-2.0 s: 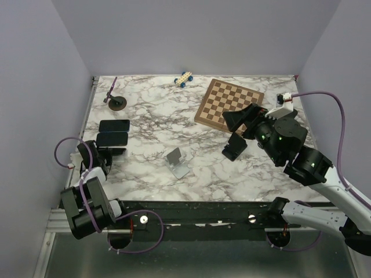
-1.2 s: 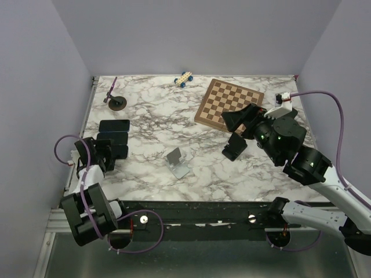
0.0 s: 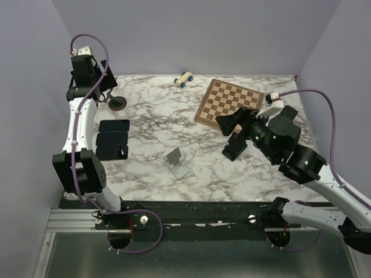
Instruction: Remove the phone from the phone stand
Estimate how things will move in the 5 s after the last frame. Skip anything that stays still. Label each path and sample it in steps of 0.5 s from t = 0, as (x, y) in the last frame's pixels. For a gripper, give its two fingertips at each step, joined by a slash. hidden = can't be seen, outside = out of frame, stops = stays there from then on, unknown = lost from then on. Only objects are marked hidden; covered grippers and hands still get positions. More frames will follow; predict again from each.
purple phone: (112, 88) hidden hidden hidden hidden hidden hidden hidden (142, 113) (156, 127) (160, 137)
robot's left gripper: (93, 87)/(112, 80) (104, 85)/(123, 85) (104, 81)/(121, 83) (108, 85)/(119, 86) (108, 84)/(116, 86) (110, 84)/(112, 85) (108, 83)/(110, 84) (102, 74)/(104, 73) (140, 113)/(141, 111) (148, 124)/(148, 123) (151, 134)/(151, 133)
robot's right gripper: (217, 116)/(236, 117) (207, 119)/(226, 118) (203, 116)/(222, 115) (199, 118)/(219, 117) (197, 119)/(216, 117) (197, 120)/(216, 118) (196, 121)/(216, 119) (196, 123)/(216, 121) (187, 131)/(205, 126) (155, 159)/(170, 144) (160, 151)/(175, 136)

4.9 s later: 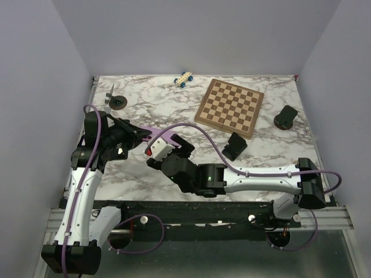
purple phone: (160, 136) (162, 139) (163, 142) (177, 126) (179, 123) (170, 136) (164, 143) (138, 142) (117, 160) (110, 162) (108, 161)
robot's left gripper: (150, 133)/(151, 131) (152, 137)/(153, 136) (153, 142)/(154, 139) (137, 131)/(147, 122) (156, 139)/(163, 144) (162, 142)/(164, 148) (163, 144)/(163, 144) (139, 128)/(139, 128) (117, 164)/(117, 164) (106, 162)/(106, 162) (105, 160)/(105, 160)
robot's right gripper: (161, 152)/(176, 136) (158, 149)/(171, 136) (167, 143)/(167, 143) (176, 130)/(177, 129) (175, 145)/(175, 144) (165, 153)/(165, 153) (163, 154)/(163, 153) (170, 131)/(185, 125) (191, 124)/(209, 120) stops

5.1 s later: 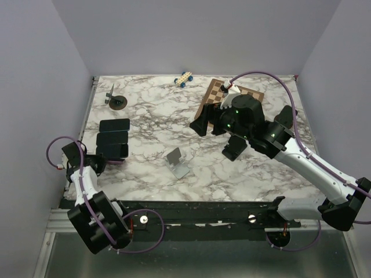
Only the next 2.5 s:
robot's left gripper: (106, 160)/(106, 160) (110, 169)/(110, 162) (107, 175)/(108, 156) (117, 146)/(127, 131) (146, 116)/(162, 117) (117, 107)/(136, 124)
robot's right gripper: (191, 124)/(209, 120) (193, 124)/(210, 120) (192, 124)/(210, 120) (208, 116)/(228, 114) (266, 105)/(287, 109) (308, 113)/(327, 113)

